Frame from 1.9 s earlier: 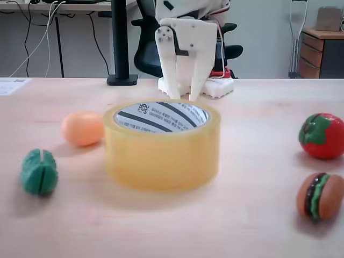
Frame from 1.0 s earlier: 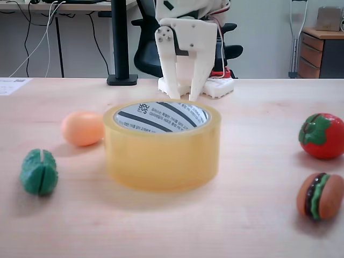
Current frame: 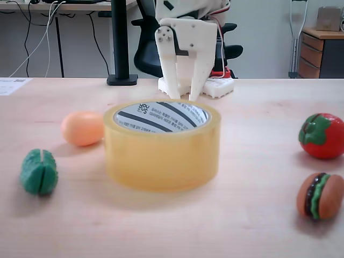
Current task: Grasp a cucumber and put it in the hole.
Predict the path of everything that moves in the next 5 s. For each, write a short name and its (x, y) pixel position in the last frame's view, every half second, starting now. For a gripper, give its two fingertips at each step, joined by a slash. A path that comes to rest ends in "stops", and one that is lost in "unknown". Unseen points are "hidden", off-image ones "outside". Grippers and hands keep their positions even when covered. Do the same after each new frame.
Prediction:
gripper: (182, 108)/(182, 108) (173, 98)/(173, 98) outside outside (92, 75)/(74, 69) (76, 121)/(23, 105) (48, 139)/(1, 126) (63, 156)/(28, 148) (61, 170)/(17, 161) (70, 173)/(51, 170) (75, 181)/(60, 179)

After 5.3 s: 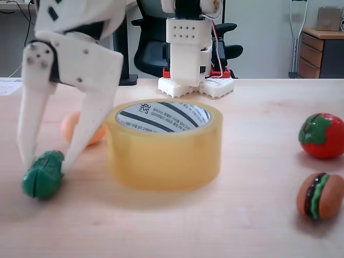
green toy cucumber: (44, 175) (56, 171) (4, 118) (3, 44) hidden hidden (190, 0) (183, 29) (176, 63) (173, 115) (171, 150)
gripper: (76, 176)/(61, 174) (80, 167)/(66, 165) (9, 118)/outside (14, 52)/outside outside outside outside (206, 40)/(191, 37) (187, 61)/(171, 58) (188, 57)/(90, 41) (188, 57)/(113, 44)

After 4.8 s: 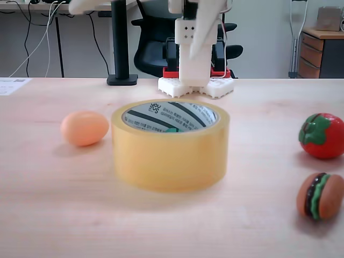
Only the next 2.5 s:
gripper: (188, 53)/(97, 36) (173, 60)/(154, 56) (172, 68)/(172, 68) (175, 90)/(175, 90) (182, 108)/(182, 108) (182, 108)/(182, 108)

